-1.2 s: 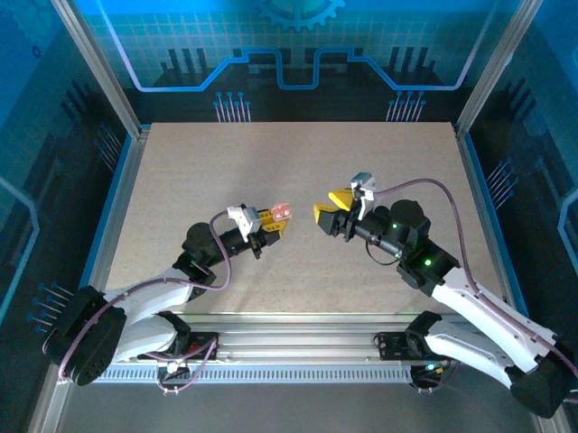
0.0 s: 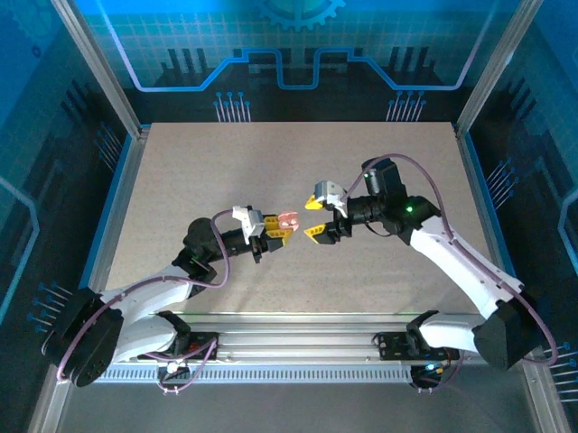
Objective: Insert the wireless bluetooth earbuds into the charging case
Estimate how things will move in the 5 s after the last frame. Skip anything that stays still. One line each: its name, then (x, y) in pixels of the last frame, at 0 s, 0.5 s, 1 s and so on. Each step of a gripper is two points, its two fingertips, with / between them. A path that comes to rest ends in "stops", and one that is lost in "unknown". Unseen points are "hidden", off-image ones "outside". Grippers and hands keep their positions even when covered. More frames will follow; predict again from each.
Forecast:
pink earbud charging case: (287, 221) (288, 223) (289, 225) (290, 226) (291, 227) (292, 228) (312, 220) (334, 212) (345, 213) (353, 216) (356, 216)
robot's left gripper: (289, 224)/(291, 230) (290, 225)/(291, 231) (290, 227)/(292, 233) (291, 228)/(292, 233) (291, 229)/(292, 234) (290, 227)/(293, 236) (279, 205)/(295, 234) (266, 201)/(288, 223) (263, 203)/(286, 225) (264, 203)/(287, 225) (254, 197)/(281, 216)
robot's right gripper: (306, 231)/(307, 208) (293, 237)/(291, 217) (310, 238)/(308, 220) (299, 231)/(297, 216) (296, 231)/(294, 224) (296, 230)/(295, 225) (310, 222)/(310, 218) (339, 209)/(340, 208) (348, 208)/(350, 207) (355, 214)/(359, 213) (356, 209)/(366, 207)

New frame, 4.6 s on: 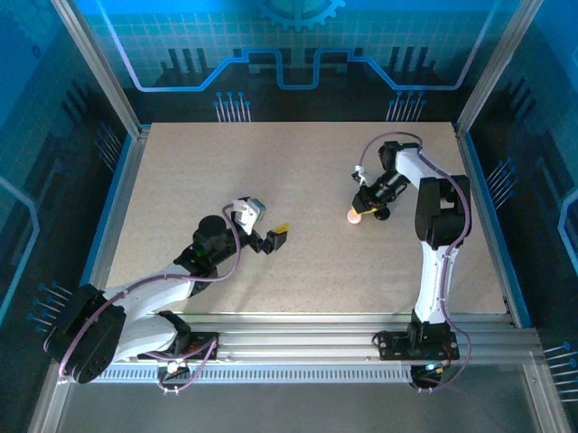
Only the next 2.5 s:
robot's left gripper: (263, 203)/(287, 224) (246, 190)/(276, 207) (164, 193)/(198, 187) (183, 213)/(213, 210) (181, 205)/(212, 201) (184, 204)/(214, 202)
robot's right gripper: (354, 214)/(360, 213) (357, 205)/(367, 203) (360, 194)/(386, 189) (371, 207)/(400, 202) (369, 204)/(398, 198) (369, 203)/(398, 196)

